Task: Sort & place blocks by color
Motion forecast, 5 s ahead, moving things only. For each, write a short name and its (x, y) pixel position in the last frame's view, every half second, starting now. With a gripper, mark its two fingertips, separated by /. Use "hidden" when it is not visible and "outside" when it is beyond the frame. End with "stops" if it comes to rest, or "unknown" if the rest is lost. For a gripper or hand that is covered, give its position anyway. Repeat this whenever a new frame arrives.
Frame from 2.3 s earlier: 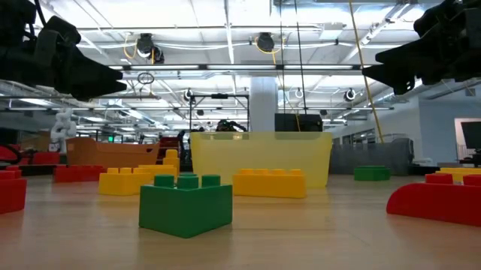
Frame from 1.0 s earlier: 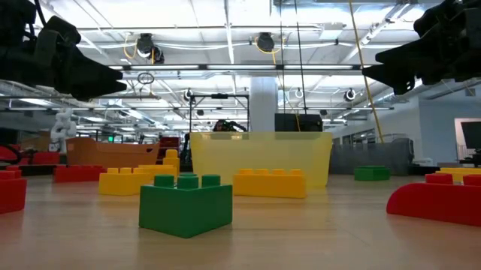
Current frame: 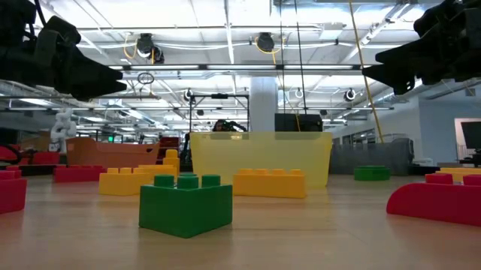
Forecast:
robot's left gripper: (127, 87)/(123, 77) (127, 87)/(123, 77) (127, 87)/(123, 77) (127, 89)/(124, 74) (128, 83)/(125, 66) (128, 86)/(125, 65) (128, 78)/(127, 60) (122, 95)/(128, 81) (120, 106)/(129, 89) (117, 114)/(126, 104) (75, 161)/(77, 167)
robot's right gripper: (378, 70)/(366, 80) (378, 70)/(366, 80) (378, 70)/(366, 80) (377, 63)/(365, 74) (377, 26)/(364, 47) (376, 15)/(365, 36) (373, 26)/(364, 42) (372, 30)/(363, 46) (356, 62)/(356, 70) (340, 67)/(342, 69) (329, 43)/(331, 48)

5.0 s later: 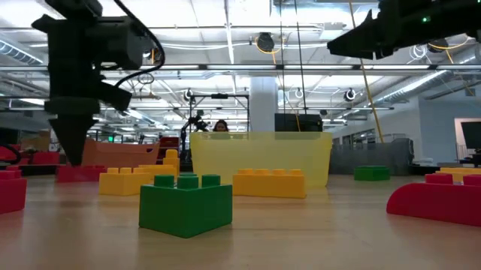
red block: (81, 174) (86, 174) (92, 174) (100, 164) (107, 154) (123, 122) (125, 120) hidden hidden hidden hidden
robot's left gripper: (75, 161)/(77, 167) (89, 157)/(96, 161) (92, 172)/(102, 176) (96, 176)/(101, 180) (112, 154)/(115, 156) (131, 117)/(136, 119) (123, 123)/(130, 124) (117, 123)/(134, 125) (120, 123)/(134, 125) (150, 119)/(160, 119) (164, 121)/(172, 122)
robot's right gripper: (329, 43)/(331, 48) (331, 42)/(333, 45) (331, 42)/(334, 45) (331, 42)/(334, 45) (330, 38)/(333, 40) stops

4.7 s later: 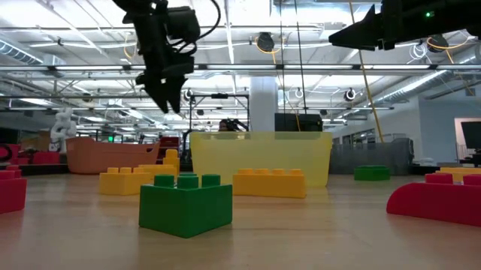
yellow block: (156, 175) (156, 175) (156, 175) (156, 175) (156, 175) (162, 168) (192, 132) (222, 96) hidden hidden hidden
robot's left gripper: (168, 113)/(179, 113) (167, 137)/(175, 137) (154, 157)/(161, 162) (156, 159)/(164, 163) (147, 179)/(155, 183) (147, 178)/(151, 178) (194, 124)/(198, 120) (217, 106)/(221, 100) (225, 117)/(234, 108) (201, 119)/(208, 116) (233, 26)/(239, 15)
robot's right gripper: (330, 36)/(333, 39) (331, 41)/(333, 44) (331, 43)/(334, 45) (331, 44)/(334, 46) (331, 43)/(334, 46) (331, 42)/(334, 45) (331, 43)/(333, 45) (331, 41)/(333, 43) (331, 41)/(333, 44) (334, 54)/(335, 54) (335, 69)/(338, 69)

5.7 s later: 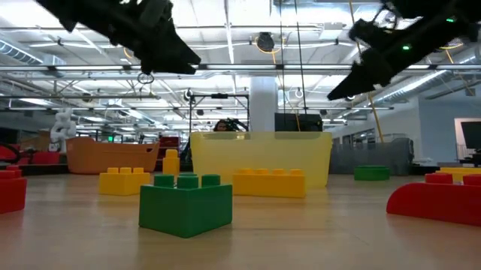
green block: (372, 173) (372, 173) (372, 173) (372, 173) (372, 173) (372, 173) (351, 146) hidden hidden hidden hidden
robot's left gripper: (198, 71)/(202, 62) (180, 101)/(181, 92) (172, 105)/(170, 96) stops
robot's right gripper: (327, 97)/(330, 95) (341, 126)/(335, 121) (381, 152)/(364, 145) (386, 152)/(364, 146) (388, 170)/(365, 162) (384, 177)/(372, 173) (354, 148)/(348, 144) (368, 137)/(368, 134) (367, 138)/(371, 132) (365, 135)/(369, 130) (379, 118)/(373, 121)

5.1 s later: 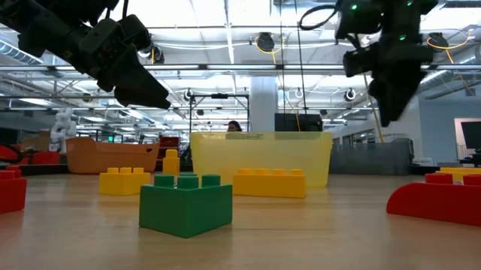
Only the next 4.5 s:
yellow block: (462, 177) (462, 177) (462, 177) (463, 177) (432, 167) (314, 77) (278, 98) hidden hidden hidden
robot's right gripper: (400, 116)/(388, 121) (460, 113)/(404, 116) outside/(430, 147) outside/(434, 169) (444, 173)/(421, 168) (304, 62)/(295, 60) (276, 106)/(270, 104) (272, 117)/(265, 115) (284, 89)/(272, 95) (296, 104)/(286, 111)

